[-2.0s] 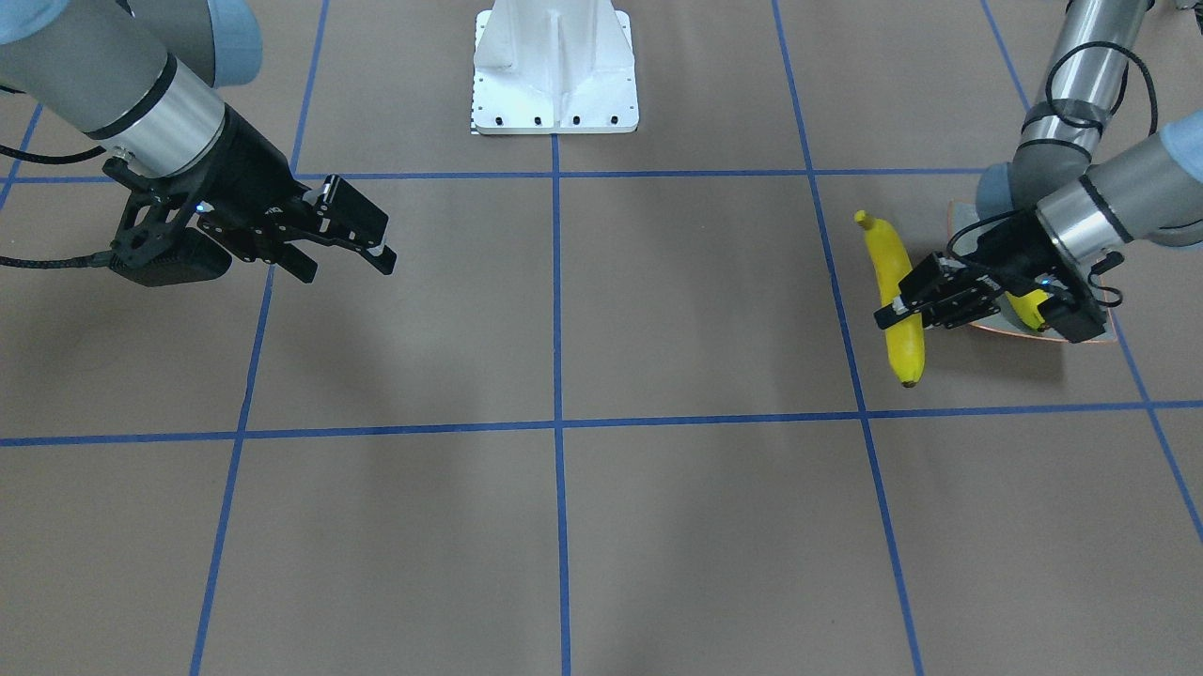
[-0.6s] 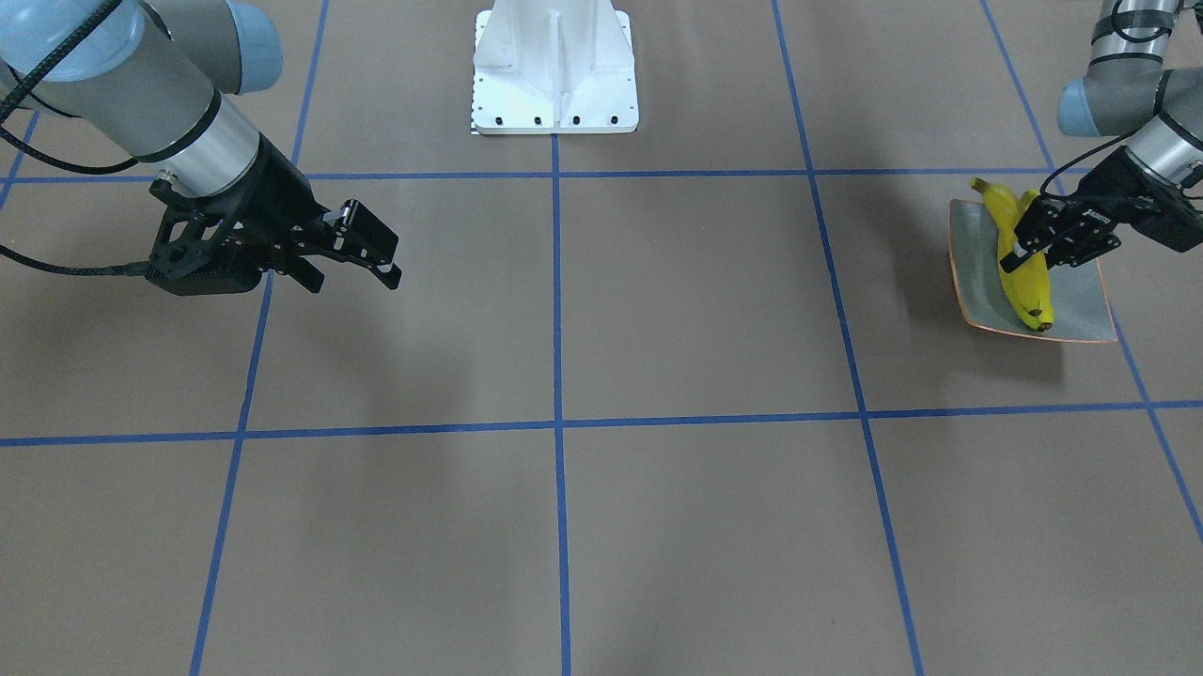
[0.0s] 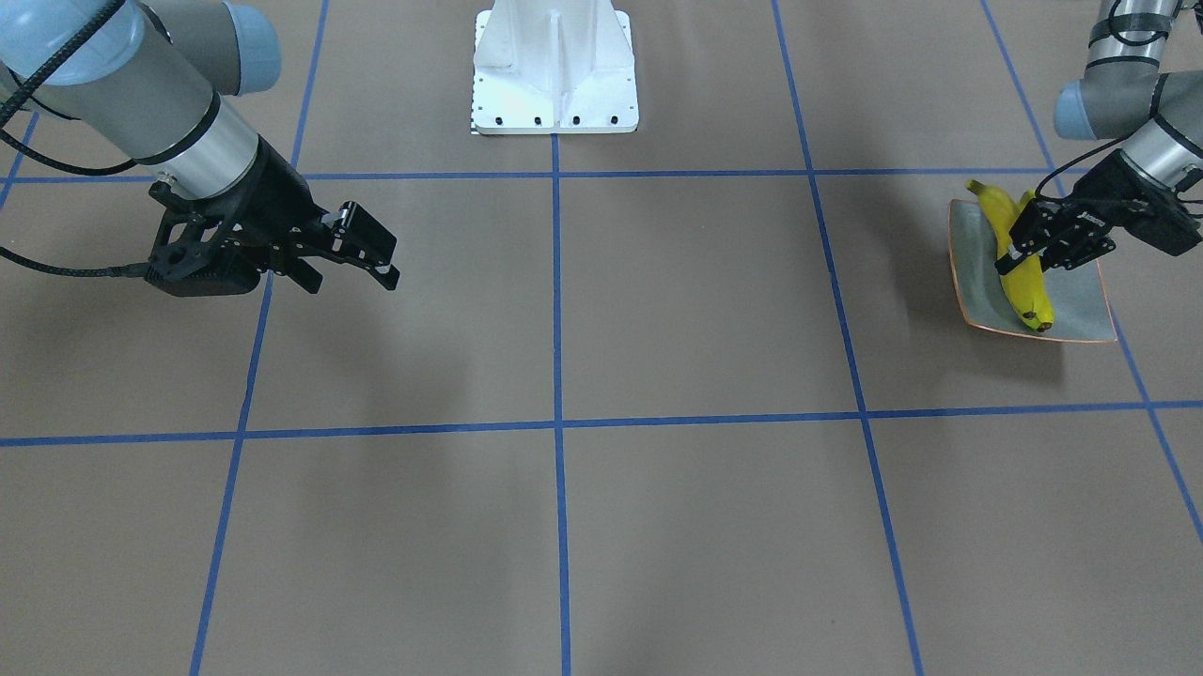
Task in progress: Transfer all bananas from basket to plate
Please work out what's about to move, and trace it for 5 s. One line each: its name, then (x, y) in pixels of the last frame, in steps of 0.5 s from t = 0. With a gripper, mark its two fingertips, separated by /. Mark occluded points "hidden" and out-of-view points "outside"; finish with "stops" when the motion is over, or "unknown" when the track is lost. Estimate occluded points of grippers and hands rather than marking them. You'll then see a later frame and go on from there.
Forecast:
robot's left gripper: (1018, 280)/(998, 272) (1010, 282)/(990, 273) (1015, 285)/(982, 270) (1023, 283)/(977, 260) (1027, 304)/(982, 281) (1067, 359)/(1008, 333) (1128, 416)/(1047, 391) (1117, 432)/(1025, 409) (1045, 425)/(956, 400) (1001, 411)/(914, 386) (976, 406)/(890, 381)
robot's right gripper: (393, 282)/(323, 286) (391, 282)/(321, 286) (390, 283)/(320, 287) (390, 282)/(320, 286) (339, 297)/(267, 302) (241, 321)/(165, 329) (132, 326)/(51, 336) outside outside outside outside

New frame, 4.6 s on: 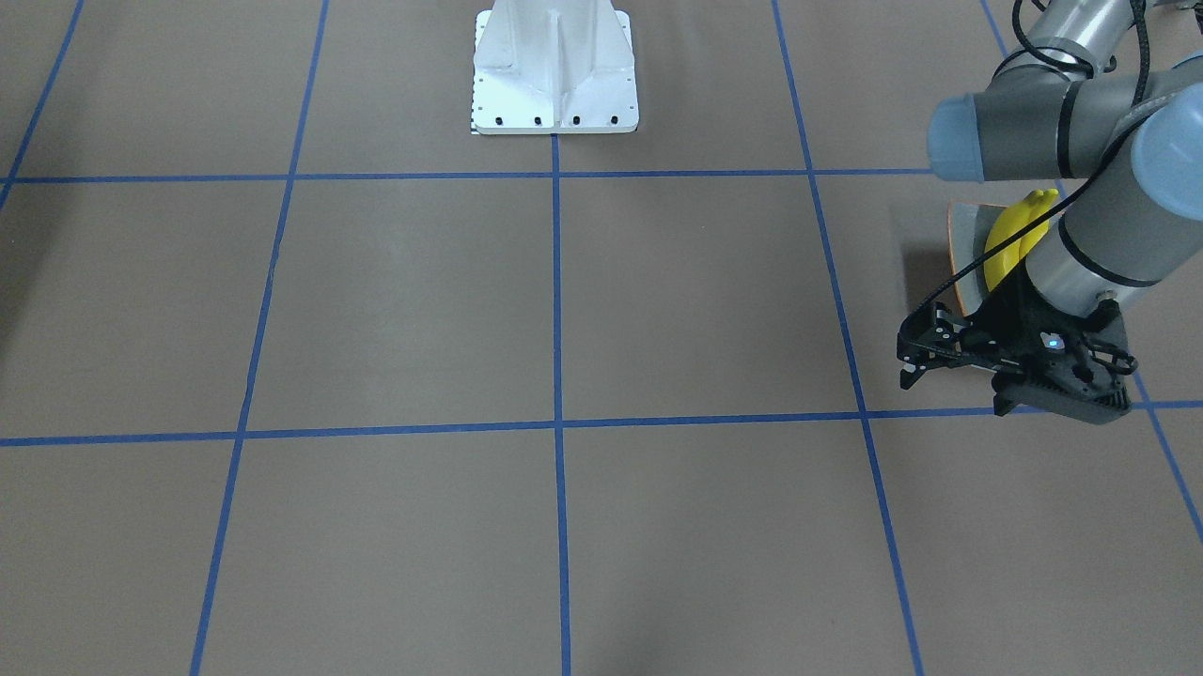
robot's left gripper: (993, 408)/(907, 383) (966, 405)/(881, 380) (945, 403)/(861, 378) (935, 402)/(853, 376) (928, 399)/(847, 373) stops

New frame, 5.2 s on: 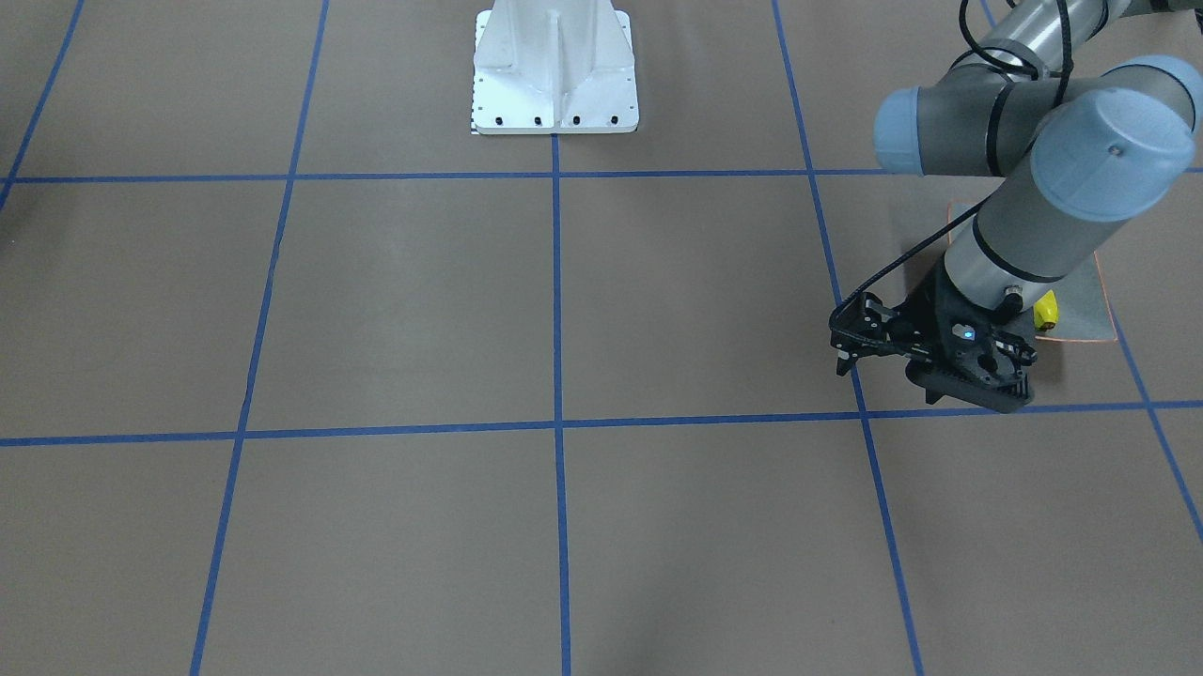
yellow banana: hidden hidden hidden hidden hidden hidden (323, 232) (404, 199) (486, 167) (502, 158) (507, 154)
robot's left gripper: (924, 396)/(843, 370) (923, 396)/(842, 370) (920, 395)/(840, 368) (913, 392)/(833, 366) (893, 388)/(814, 367) (848, 381)/(769, 366) (768, 344)/(697, 327) (704, 288)/(638, 261) (638, 227)/(574, 189) (600, 196)/(537, 155) (578, 182)/(515, 140)
robot's right gripper: outside outside outside outside outside (95, 399)/(65, 383) (277, 323)/(247, 312) (410, 283)/(380, 277) (472, 255)/(442, 256) (490, 244)/(459, 248) (496, 238)/(466, 244)

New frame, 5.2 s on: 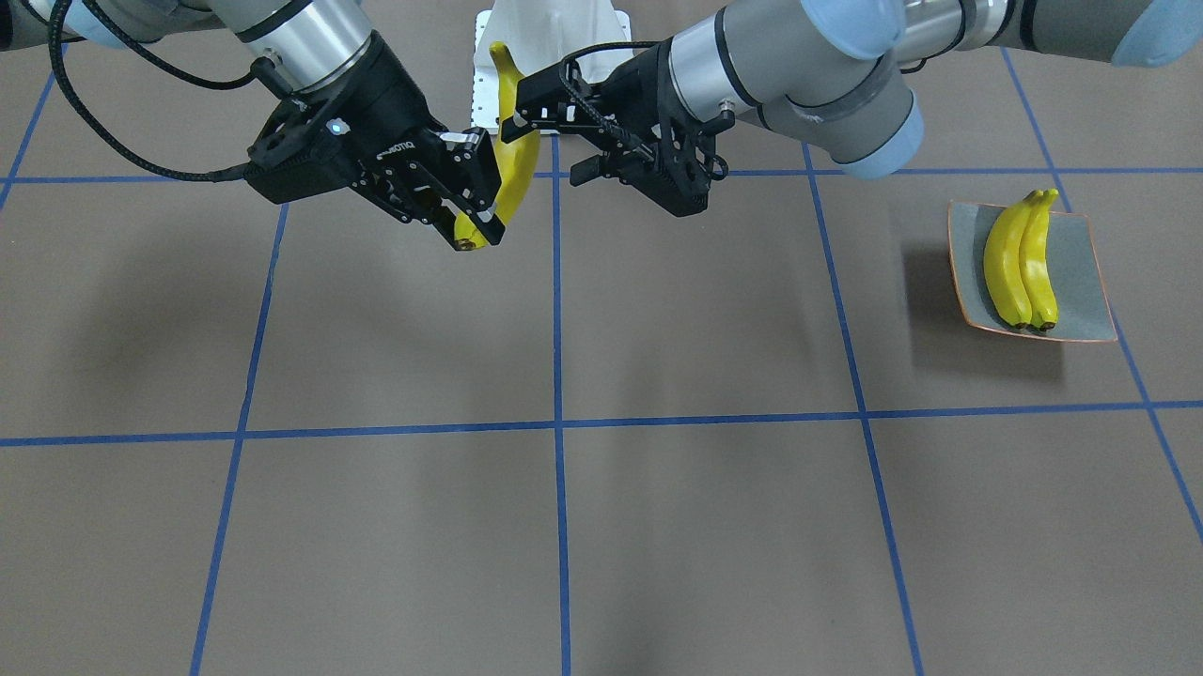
yellow banana: (509, 152) (510, 152) (511, 152) (512, 155) (517, 161) (571, 185) (625, 209) (728, 223) (911, 214) (993, 213) (1049, 219)
robot's left gripper: (568, 178)/(505, 137) (557, 172)/(496, 132) (540, 170)/(487, 135) (521, 163)/(490, 143) (522, 170)/(492, 152) (525, 174)/(495, 157) (576, 203)/(548, 193) (745, 213)/(723, 212) (906, 199)/(889, 196) (991, 199)/(975, 192) (1064, 231)/(1048, 223)
robot's right gripper: (497, 238)/(466, 244) (497, 240)/(466, 245) (500, 238)/(469, 244) (500, 238)/(469, 243) (501, 240)/(463, 246) (512, 230)/(437, 243) (470, 256)/(397, 263) (401, 311)/(332, 306) (302, 350)/(231, 341) (182, 372)/(101, 365) (115, 377)/(24, 371)

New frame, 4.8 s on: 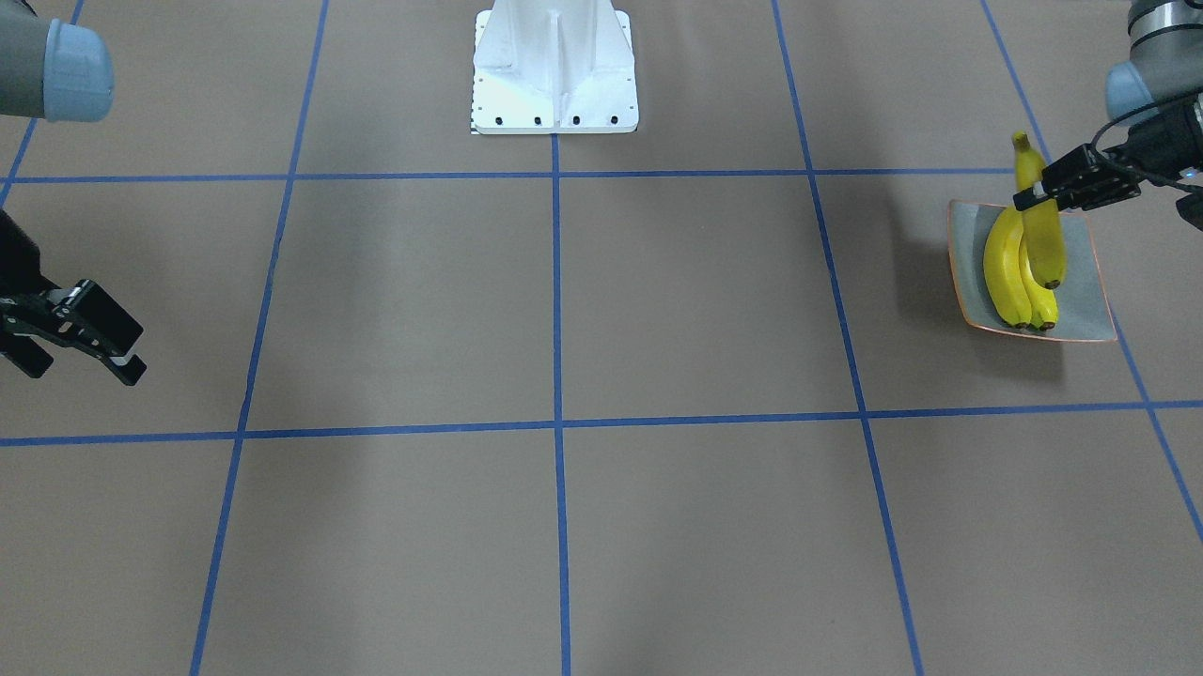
yellow banana: (1040, 212) (1062, 228) (1084, 243) (1096, 254) (1096, 259) (1089, 264) (1075, 269) (1061, 274) stops
robot's left gripper: (1039, 217)/(1024, 209) (1079, 241)/(1062, 234) (1088, 247)/(1070, 241) (1092, 251)/(1073, 245) (1095, 257)/(1075, 251) (1115, 259)/(1075, 245) (1118, 276)/(1076, 260) (1124, 330)/(1078, 312) (1117, 361)/(1067, 342) (1115, 372)/(1062, 354) (1110, 375)/(1056, 358)
robot's right gripper: (131, 376)/(44, 370) (109, 377)/(18, 371) (108, 377)/(17, 371) (108, 377)/(17, 371) (107, 377)/(17, 371) (105, 377)/(14, 371) (31, 383)/outside outside outside outside outside

